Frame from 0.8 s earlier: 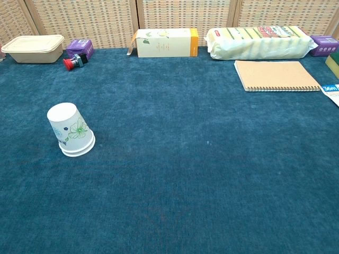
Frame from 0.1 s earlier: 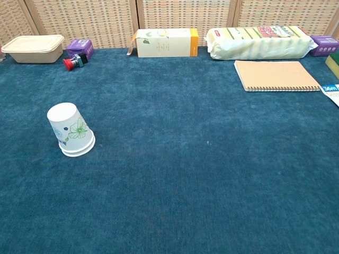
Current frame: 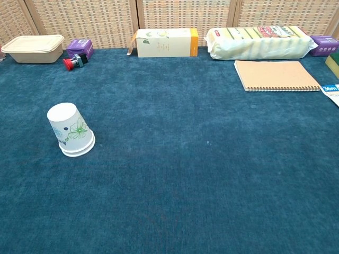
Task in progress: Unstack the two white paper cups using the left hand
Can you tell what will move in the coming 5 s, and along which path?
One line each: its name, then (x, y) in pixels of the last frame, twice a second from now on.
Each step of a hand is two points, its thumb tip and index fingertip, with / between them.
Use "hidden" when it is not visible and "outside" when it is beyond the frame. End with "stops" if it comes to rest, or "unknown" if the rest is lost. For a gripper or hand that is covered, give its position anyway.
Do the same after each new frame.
white paper cup with green flower: (70, 128) (70, 128) (70, 128) (70, 128) (69, 124) (59, 104) (29, 82) (25, 102) (39, 121) (48, 127) (51, 130)
white paper cup with fern print: (73, 132) (73, 132) (73, 132) (73, 132) (73, 132) (73, 132) (73, 132) (73, 132) (76, 133) (82, 135) (87, 135)
left robot hand: outside outside (44, 126)/(74, 90) (53, 126)/(76, 98) (52, 120)/(71, 98) (39, 99)/(58, 75) (11, 76)/(22, 51) (8, 97)/(20, 75) (21, 117)/(38, 96) (31, 123)/(47, 102) (35, 126)/(51, 105)

